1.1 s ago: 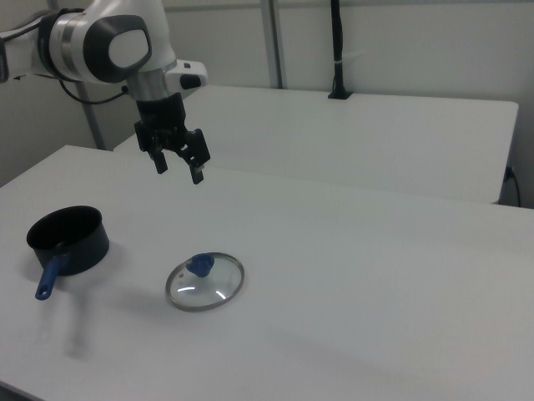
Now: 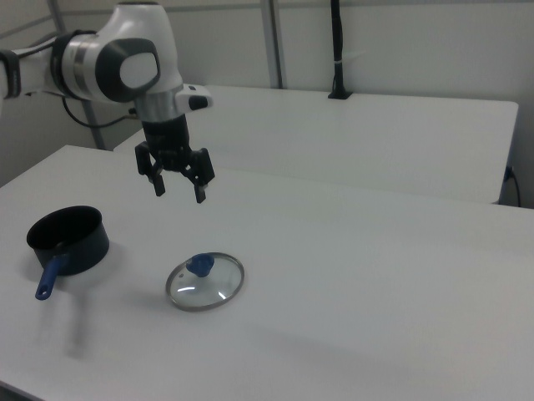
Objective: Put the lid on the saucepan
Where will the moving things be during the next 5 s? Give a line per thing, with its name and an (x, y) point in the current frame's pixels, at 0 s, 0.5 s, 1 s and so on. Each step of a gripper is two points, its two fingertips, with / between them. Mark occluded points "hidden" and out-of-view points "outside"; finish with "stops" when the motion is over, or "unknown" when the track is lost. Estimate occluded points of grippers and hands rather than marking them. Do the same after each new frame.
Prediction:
glass lid with blue knob: (204, 281) (204, 281) (204, 279) (201, 268) (198, 258) (152, 236) (92, 210) (72, 210) (66, 219) (61, 226) (61, 226)
gripper: (202, 201)/(164, 195) (214, 225)/(178, 220) (217, 255)/(182, 249) (215, 271)/(187, 266) (212, 263)/(190, 259) (149, 190)/(127, 189) (88, 189)/(66, 189) (74, 213)/(52, 214) (69, 214)/(47, 216) (68, 217)/(44, 218) (89, 194)/(58, 193)

